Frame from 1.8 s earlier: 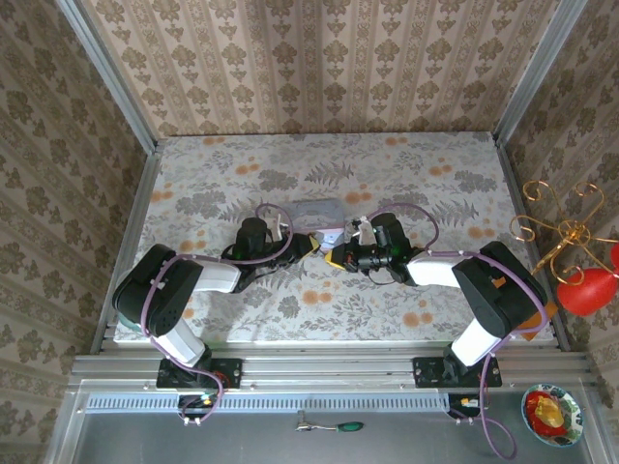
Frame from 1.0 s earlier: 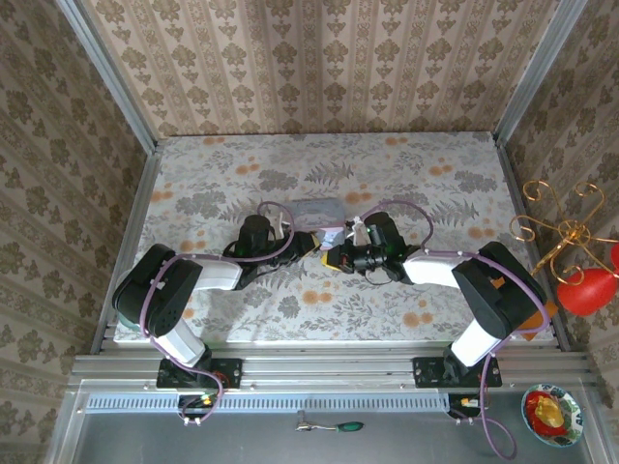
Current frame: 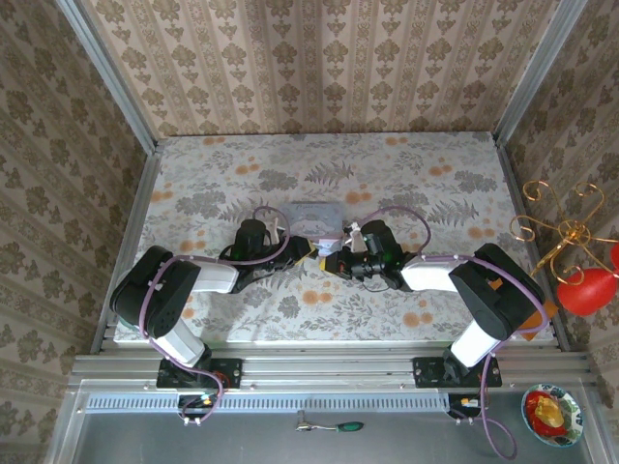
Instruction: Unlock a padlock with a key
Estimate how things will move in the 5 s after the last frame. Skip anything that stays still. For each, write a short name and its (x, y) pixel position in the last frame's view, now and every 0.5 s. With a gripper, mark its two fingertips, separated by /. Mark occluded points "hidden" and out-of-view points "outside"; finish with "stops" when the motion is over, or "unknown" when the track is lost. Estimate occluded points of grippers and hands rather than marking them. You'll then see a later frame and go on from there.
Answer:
robot's left gripper: (312, 250)/(316, 246) (308, 253)/(313, 248) (304, 262)/(315, 261) (305, 247)/(320, 246) (305, 251)/(317, 251) (313, 256)/(316, 256) (308, 251)/(310, 250) stops

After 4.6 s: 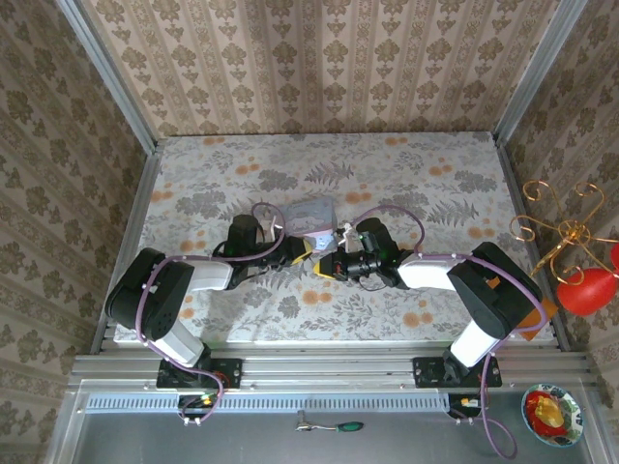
light blue tin box: (308, 226) (308, 226) (308, 226) (308, 226) (309, 227) (311, 227) (314, 227) stops
small black padlock: (308, 252) (308, 253) (308, 253) (308, 253) (309, 253) (310, 253) (314, 253) (318, 254) stops
small silver key: (313, 264) (313, 264) (313, 264) (313, 264) (315, 264) (317, 264) (319, 264) (324, 264) stops
robot's left gripper: (312, 250)/(313, 249) (312, 251)/(313, 249) (312, 251)/(313, 249) (312, 251)/(313, 249) (313, 252)/(314, 251) (314, 252)/(315, 250) (319, 251)/(320, 250) (323, 252)/(325, 251) stops
robot's right gripper: (314, 269)/(314, 269) (314, 270)/(315, 270) (314, 269)/(315, 269) (314, 268)/(315, 269) (315, 269)/(316, 269) (318, 266)/(319, 266) (319, 267)/(320, 267) (324, 266)/(325, 267) (327, 267)/(328, 267) (334, 260)/(334, 260) (328, 262)/(328, 263)

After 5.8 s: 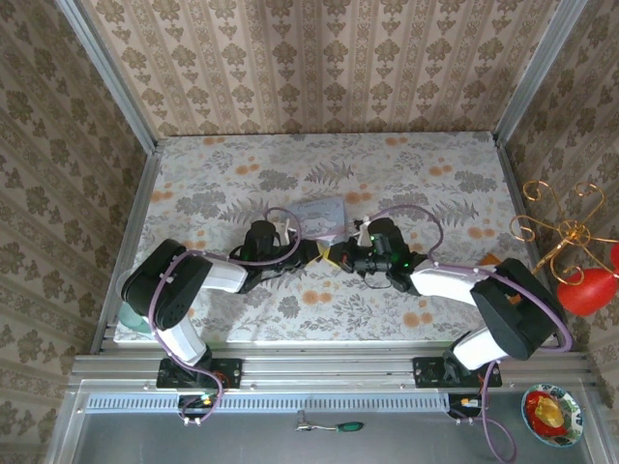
small black padlock: (318, 254) (310, 260) (311, 265) stops
small silver key: (324, 255) (324, 261) (322, 283) (320, 295) (315, 300) hidden hidden hidden (303, 290) (320, 254) (311, 245)
robot's left gripper: (325, 252)/(327, 251) (315, 256)/(317, 255) (310, 262)/(314, 259) (302, 261)/(313, 258) (308, 272)/(317, 274) (306, 281)/(316, 279) (305, 283)/(311, 282) (310, 279)/(311, 279) (303, 267)/(304, 266) (308, 243)/(308, 243) (312, 234)/(312, 233)
robot's right gripper: (323, 254)/(324, 254) (324, 260)/(325, 260) (318, 281)/(319, 280) (321, 298)/(321, 297) (315, 295)/(315, 295) (306, 293)/(306, 292) (303, 294)/(303, 293) (303, 291)/(304, 290) (304, 285)/(308, 280) (320, 252)/(327, 252) (310, 242)/(314, 247)

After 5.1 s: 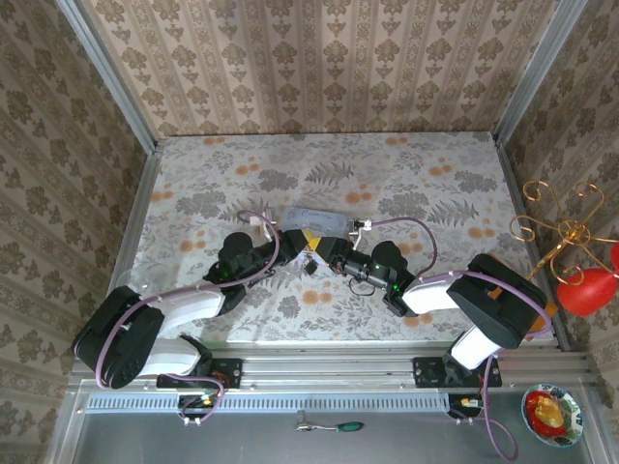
small silver key: (309, 243) (307, 242) (306, 243) (320, 256) (333, 268) (334, 266) (334, 265) (333, 267) (327, 272) (322, 274) (324, 267)
robot's left gripper: (313, 233)/(314, 233) (313, 230)/(313, 230) (312, 227)/(313, 227) (297, 236)/(304, 233) (292, 274)/(308, 274) (308, 268)/(323, 269) (310, 255)/(327, 257) (309, 259)/(318, 260) (310, 260)/(314, 260) (316, 260)/(319, 259) (319, 260)/(321, 258)
robot's right gripper: (310, 241)/(313, 245) (306, 241)/(307, 243) (306, 241)/(307, 242) (317, 241)/(318, 241) (333, 266)/(333, 266) (334, 269)/(335, 269) (335, 270)/(336, 269) (335, 270)/(336, 269) (328, 283)/(329, 282) (322, 277)/(323, 277) (324, 272)/(324, 272)

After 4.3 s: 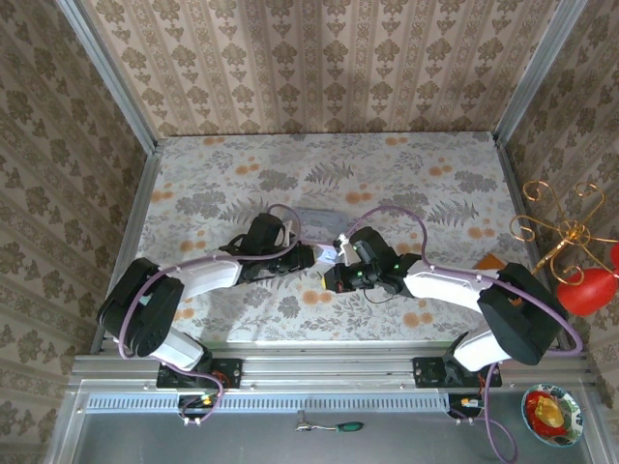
small silver key: (322, 276) (323, 270) (324, 264) (323, 263) (321, 265) (321, 264) (321, 263) (322, 262) (323, 261) (325, 260) (327, 257)
robot's left gripper: (315, 259)/(318, 258) (319, 260)/(320, 259) (321, 258)/(322, 256) (320, 255)/(322, 253) (322, 250)/(323, 248) (322, 251)/(322, 249) (321, 253)/(322, 251) (322, 254)/(323, 253) (322, 255)/(323, 254) (325, 254)/(326, 253) (327, 251)/(328, 250)
robot's right gripper: (322, 281)/(323, 281) (323, 273)/(324, 273) (324, 270)/(325, 270) (323, 270)/(323, 270) (322, 271)/(322, 271) (322, 271)/(322, 271) (323, 268)/(323, 268) (324, 266)/(324, 267) (324, 266)/(325, 266) (328, 264)/(328, 264) (329, 261)/(329, 261)

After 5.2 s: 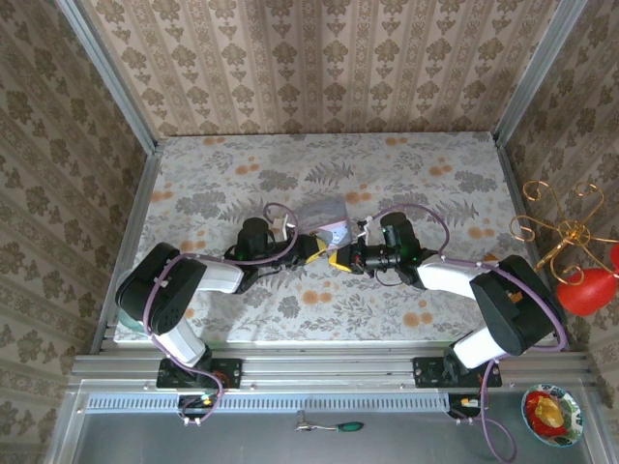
light blue tin box: (322, 225) (322, 225) (322, 224) (319, 219) (319, 218) (319, 218) (318, 217) (317, 217) (317, 220) (316, 230) (312, 237)
small black padlock: (322, 248) (323, 248) (323, 246) (321, 242) (322, 241) (322, 241) (321, 241) (321, 241) (320, 244) (316, 253) (308, 261)
small silver key: (328, 255) (331, 252) (331, 250) (329, 246) (330, 244) (330, 242) (328, 242) (325, 242) (324, 246) (319, 265) (310, 284)
robot's left gripper: (328, 249)/(329, 248) (328, 249)/(329, 248) (327, 247)/(328, 245) (325, 240)/(326, 239) (326, 239)/(327, 237) (327, 239)/(328, 237) (325, 236)/(326, 234) (324, 237)/(325, 235) (325, 239)/(326, 237) (319, 249)/(321, 248) (312, 258)/(315, 257)
robot's right gripper: (330, 258)/(330, 258) (334, 254)/(335, 254) (334, 251)/(334, 252) (330, 247)/(331, 247) (333, 243)/(333, 244) (332, 240)/(332, 240) (329, 237)/(329, 238) (328, 238)/(328, 239) (324, 242)/(324, 242) (320, 258)/(329, 256) (313, 279)/(322, 268)

